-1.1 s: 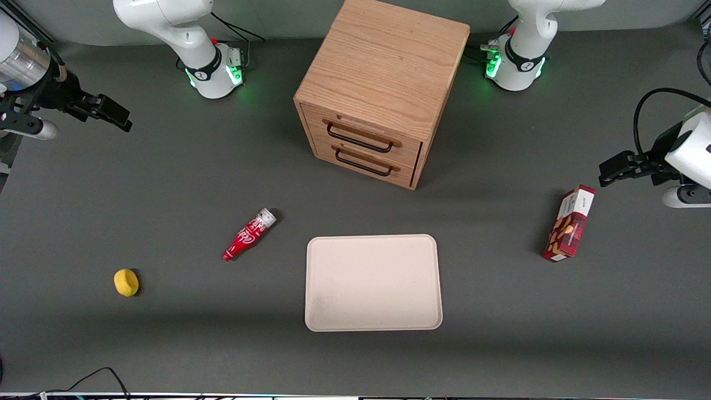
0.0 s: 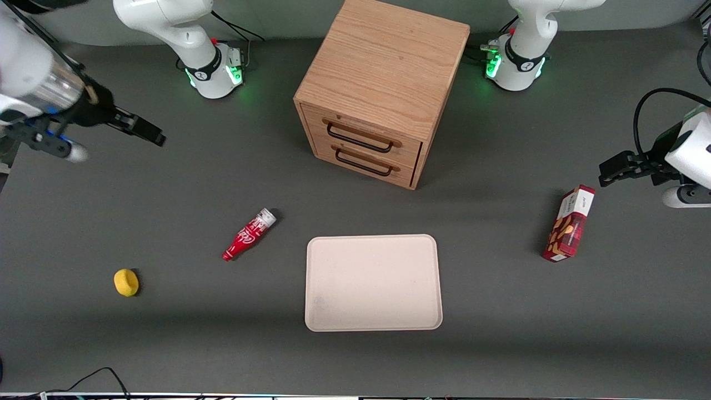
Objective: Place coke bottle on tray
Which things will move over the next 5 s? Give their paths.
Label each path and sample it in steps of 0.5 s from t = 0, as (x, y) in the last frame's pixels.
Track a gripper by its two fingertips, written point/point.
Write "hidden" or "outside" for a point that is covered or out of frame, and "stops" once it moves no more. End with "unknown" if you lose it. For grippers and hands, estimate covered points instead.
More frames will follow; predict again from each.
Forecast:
red coke bottle: (250, 234) (250, 234) (250, 234) (250, 235) (251, 236) (250, 235) (239, 228) (273, 236) (316, 259) (317, 265) (318, 271)
gripper: (132, 130)/(166, 144) (218, 187)/(242, 211) (241, 219)/(261, 240) (247, 224)/(265, 245) (251, 230)/(262, 241) (249, 230)/(261, 241) (233, 222)/(252, 230) (269, 233)/(290, 235) (312, 257)/(330, 257) (326, 264)/(343, 264) (321, 269)/(338, 269)

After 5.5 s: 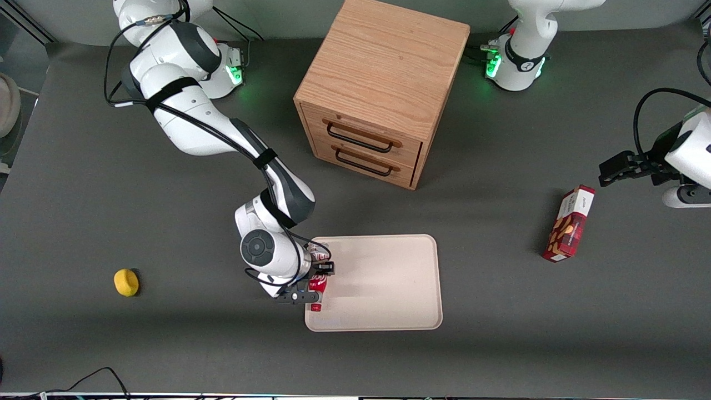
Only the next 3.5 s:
red coke bottle: (319, 277) (321, 276) (323, 275) (326, 274) (330, 274) (340, 273) (351, 273) (360, 273)
gripper: (314, 274)/(331, 273) (310, 275)/(336, 273) (308, 275)/(336, 273) (307, 275)/(336, 274) (293, 283)/(327, 279) (197, 227)/(240, 227) (104, 158)/(149, 167) (106, 147)/(142, 157)

